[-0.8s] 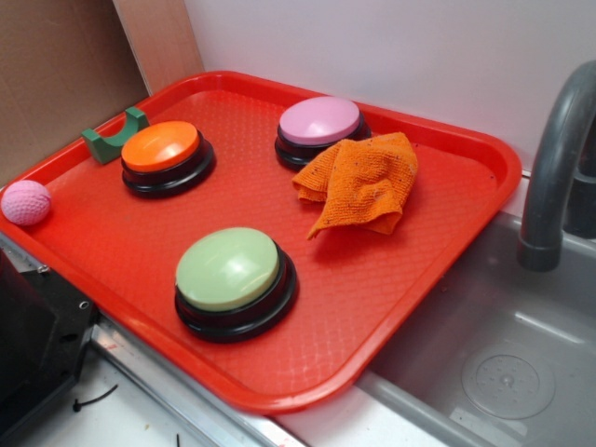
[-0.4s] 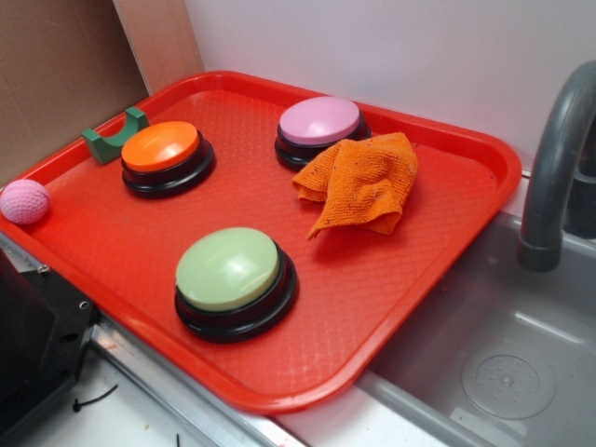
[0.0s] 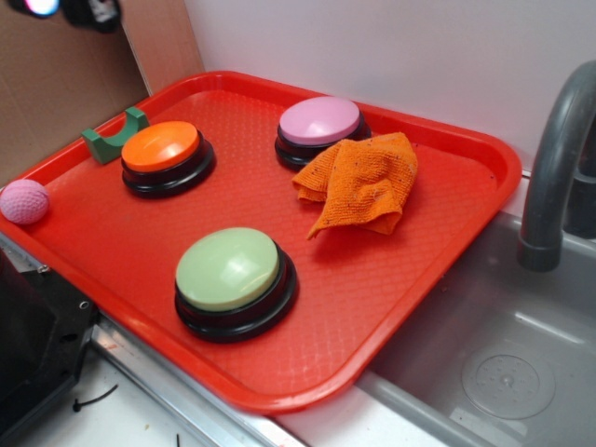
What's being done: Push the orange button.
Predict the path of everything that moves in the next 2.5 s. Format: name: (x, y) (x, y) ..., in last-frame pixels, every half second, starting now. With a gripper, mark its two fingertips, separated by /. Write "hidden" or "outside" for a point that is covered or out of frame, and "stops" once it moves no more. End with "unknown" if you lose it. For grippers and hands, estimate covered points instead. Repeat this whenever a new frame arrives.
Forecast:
robot's right gripper: (57, 18)/(108, 30) (118, 81)/(162, 104) (154, 124)/(192, 151) (159, 125)/(196, 149) (131, 118)/(169, 141) (103, 84)/(146, 106)

